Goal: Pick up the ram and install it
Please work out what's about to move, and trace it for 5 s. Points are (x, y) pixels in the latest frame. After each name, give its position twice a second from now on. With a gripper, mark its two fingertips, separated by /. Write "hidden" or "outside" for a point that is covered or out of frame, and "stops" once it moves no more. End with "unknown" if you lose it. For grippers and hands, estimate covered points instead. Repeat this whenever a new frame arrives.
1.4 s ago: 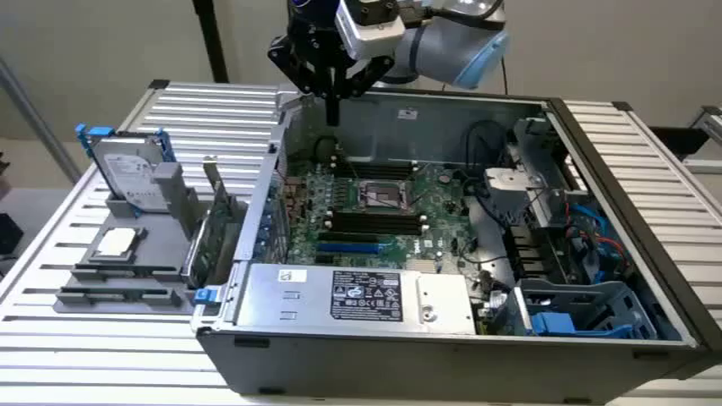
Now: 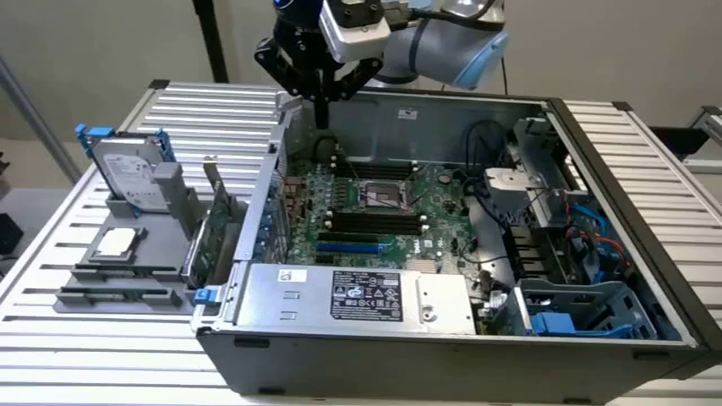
gripper: (322, 124)/(322, 124) (302, 129)/(302, 129) (281, 134)/(281, 134) (260, 139)/(260, 139) (239, 144)/(239, 144) (217, 150)/(217, 150) (195, 155)/(195, 155) (172, 161)/(172, 161) (151, 167)/(151, 167) (129, 173)/(129, 173) (107, 179)/(107, 179)

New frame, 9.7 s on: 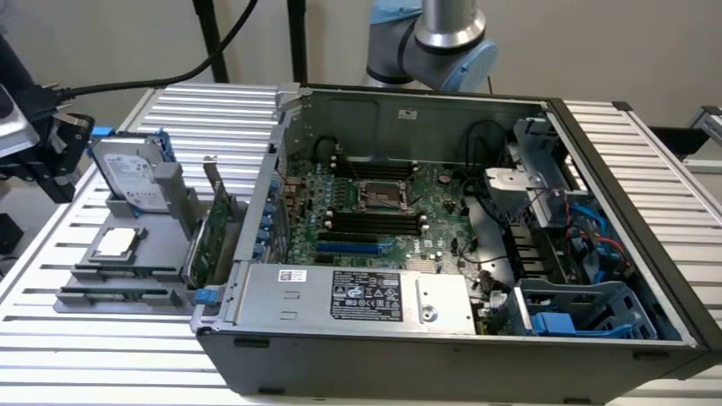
gripper: (66, 196)/(66, 196) (66, 198)/(66, 198) (66, 199)/(66, 199) (65, 201)/(65, 201) (65, 203)/(65, 203) (65, 204)/(65, 204) (65, 206)/(65, 206) (65, 208)/(65, 208) (65, 210)/(65, 210) stops

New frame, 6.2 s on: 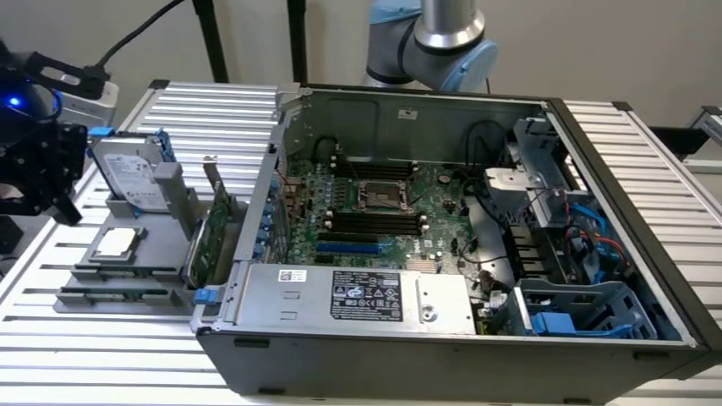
gripper: (69, 220)/(69, 220) (71, 222)/(71, 222) (74, 225)/(74, 225) (77, 229)/(77, 229) (90, 196)/(51, 254) (93, 200)/(55, 259) (98, 206)/(61, 265) (101, 213)/(65, 272) (104, 220)/(69, 279) (107, 226)/(72, 286) (110, 232)/(76, 292)

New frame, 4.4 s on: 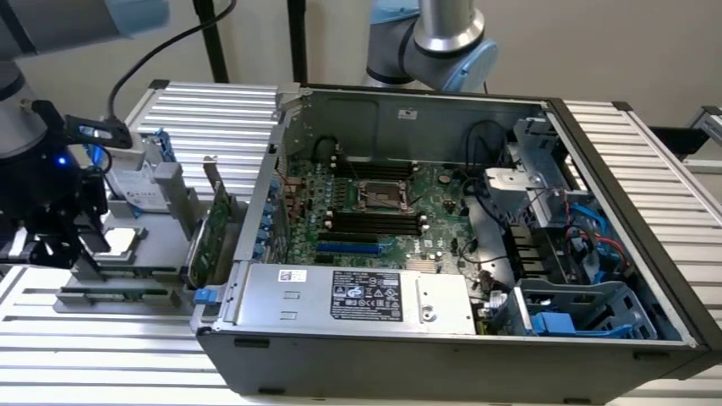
gripper: (106, 225)/(72, 285) (109, 231)/(75, 291) (113, 237)/(81, 297) (118, 241)/(86, 301) (122, 246)/(92, 305) (126, 250)/(96, 310) (128, 255)/(99, 314) (130, 260)/(103, 318) (130, 262)/(104, 320) (128, 270)/(110, 310) (122, 292)/(122, 292)

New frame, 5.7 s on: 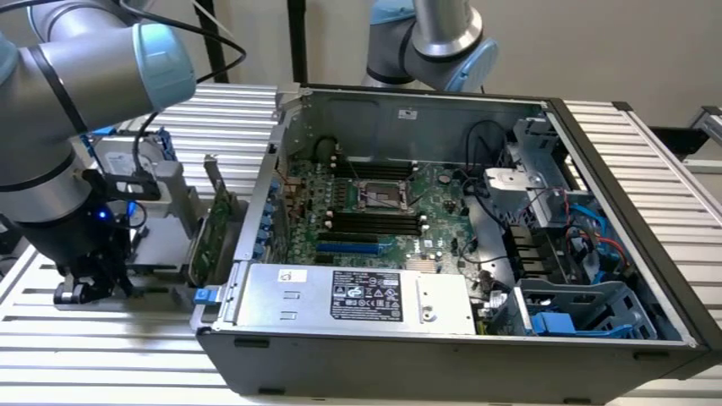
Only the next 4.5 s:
green RAM stick: (117, 292) (116, 290) (115, 288) (113, 286) (112, 284) (106, 274) (101, 265) (98, 254) (96, 242) (96, 235)
gripper: (122, 293)/(122, 293) (122, 293)/(122, 293) (122, 293)/(122, 293) (121, 292)/(121, 292) (115, 284)/(115, 284) (107, 274)/(107, 274) (101, 264)/(101, 264) (98, 253)/(98, 253) (99, 241)/(99, 241) (102, 228)/(102, 228)

